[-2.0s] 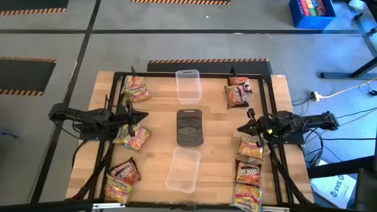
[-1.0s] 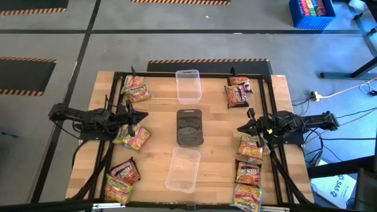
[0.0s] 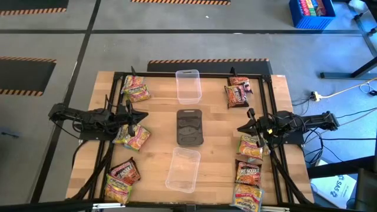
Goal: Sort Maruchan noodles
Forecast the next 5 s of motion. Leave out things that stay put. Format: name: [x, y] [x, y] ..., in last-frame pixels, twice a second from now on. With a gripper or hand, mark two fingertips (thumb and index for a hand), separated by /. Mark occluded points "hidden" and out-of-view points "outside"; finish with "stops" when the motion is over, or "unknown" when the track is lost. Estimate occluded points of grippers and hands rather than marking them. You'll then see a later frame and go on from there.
robot's left gripper: [148, 114]/[148, 114] [145, 107]/[145, 108] [143, 103]/[143, 103] [151, 98]/[151, 98] [155, 89]/[155, 89] [154, 86]/[154, 86] [153, 86]/[153, 86] [156, 85]/[156, 85] [162, 86]/[162, 86] stops
robot's right gripper: [238, 131]/[237, 131] [238, 124]/[238, 124] [242, 110]/[242, 110] [244, 96]/[244, 96] [246, 82]/[246, 81] [235, 80]/[235, 80] [238, 90]/[242, 87] [240, 92]/[248, 89] [238, 96]/[245, 92] [234, 97]/[238, 95] [236, 95]/[236, 94]

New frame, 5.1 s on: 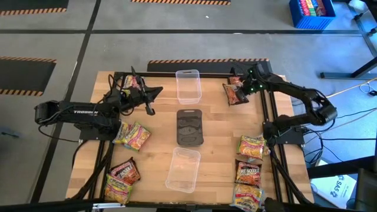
red and black Fire Noodle packet: [236, 94] [225, 94] [215, 96] [207, 104] [199, 110] stops
robot's left gripper: [163, 88]/[163, 88] [164, 89]/[164, 89] [164, 88]/[164, 89] [175, 91]/[177, 99] [187, 100]/[188, 109] [189, 104]/[189, 113] [189, 105]/[189, 113] [189, 103]/[190, 110] [190, 104]/[190, 108] stops
robot's right gripper: [237, 92]/[237, 92] [230, 89]/[231, 88] [218, 96]/[218, 95] [210, 105]/[211, 104] [203, 111]/[203, 110] [200, 110]/[200, 108] [198, 109]/[198, 107] [195, 107]/[195, 105] [195, 107]/[195, 106] [198, 110]/[200, 101] [212, 113]/[213, 102]

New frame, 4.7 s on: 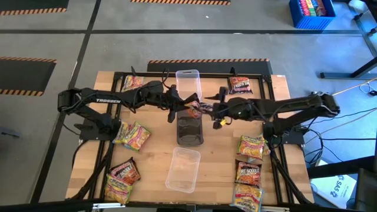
red and black Fire Noodle packet: [199, 109] [199, 110] [199, 108] [198, 108] [196, 107] [194, 98] [190, 80] [186, 66] [186, 68] [187, 72] [188, 73]
human hand: outside outside outside outside outside outside outside [213, 206]/[214, 198] [211, 202]/[209, 193] [208, 198]/[206, 189] [208, 197]/[205, 188]
robot's left gripper: [190, 105]/[190, 108] [190, 108]/[189, 110] [190, 106]/[190, 108] [190, 105]/[190, 108] [190, 103]/[190, 105] [180, 98]/[181, 103] [173, 105]/[174, 110] stops
robot's right gripper: [204, 109]/[206, 99] [214, 114]/[216, 104] [203, 113]/[204, 102] [193, 114]/[195, 102] [194, 109]/[194, 104] [195, 102]/[196, 98] [197, 72]/[198, 68] [188, 64]/[189, 60] [186, 74]/[186, 71] [188, 75]/[188, 72] [190, 76]/[190, 73]

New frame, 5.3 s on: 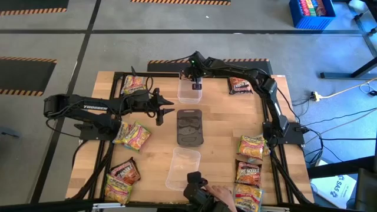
robot's left gripper: [174, 104]/[175, 110] [174, 104]/[175, 110] [174, 105]/[175, 110] [174, 105]/[175, 110] [176, 110]/[176, 116] [177, 113]/[177, 119] stops
robot's right gripper: [190, 77]/[190, 74] [190, 79]/[190, 73] [189, 74]/[191, 67] [190, 74]/[192, 67] [213, 95]/[214, 88] [227, 97]/[230, 90] [236, 87]/[241, 83] [244, 88]/[249, 84] [241, 88]/[248, 83] [239, 88]/[246, 84] [241, 87]/[242, 86]

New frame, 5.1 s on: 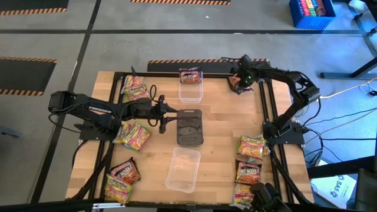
red and black Fire Noodle packet: [239, 84] [226, 93] [213, 101] [211, 117] [214, 125] [215, 125] [215, 125] [215, 124] [215, 120] [215, 117] [213, 116]
robot's left gripper: [179, 112]/[179, 118] [180, 112]/[180, 117] [180, 108]/[181, 116] [183, 104]/[185, 112] stops
robot's right gripper: [242, 86]/[242, 86] [240, 86]/[240, 86] [221, 100]/[221, 100] [206, 106]/[206, 106] [207, 105]/[207, 105] [227, 134]/[227, 127] [222, 137]/[222, 128] [220, 141]/[218, 132] [218, 134]/[217, 126] [217, 125]/[217, 123] [218, 119]/[218, 119]

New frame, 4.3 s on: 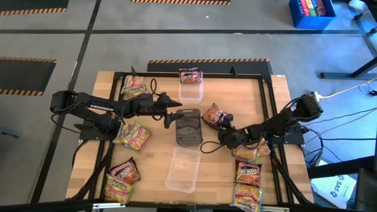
red and black Fire Noodle packet: [216, 117] [214, 117] [212, 116] [210, 115] [206, 116] [202, 118] [199, 118] [196, 115] [193, 112] [190, 110] [189, 110]
robot's left gripper: [182, 105]/[184, 115] [182, 105]/[184, 115] [182, 105]/[184, 115] [183, 107]/[184, 117] [185, 108]/[185, 121] [186, 108]/[185, 122] [197, 112]/[195, 126] [199, 115]/[198, 125] [198, 114]/[198, 121] [187, 107]/[187, 115] [183, 102]/[182, 106]
robot's right gripper: [217, 127]/[217, 123] [218, 122]/[218, 122] [220, 114]/[220, 114] [217, 115]/[217, 115] [212, 119]/[212, 119] [211, 119]/[211, 119] [206, 117]/[206, 117] [206, 116]/[206, 116] [206, 118]/[206, 116] [215, 125]/[215, 117] [211, 122]/[211, 116]

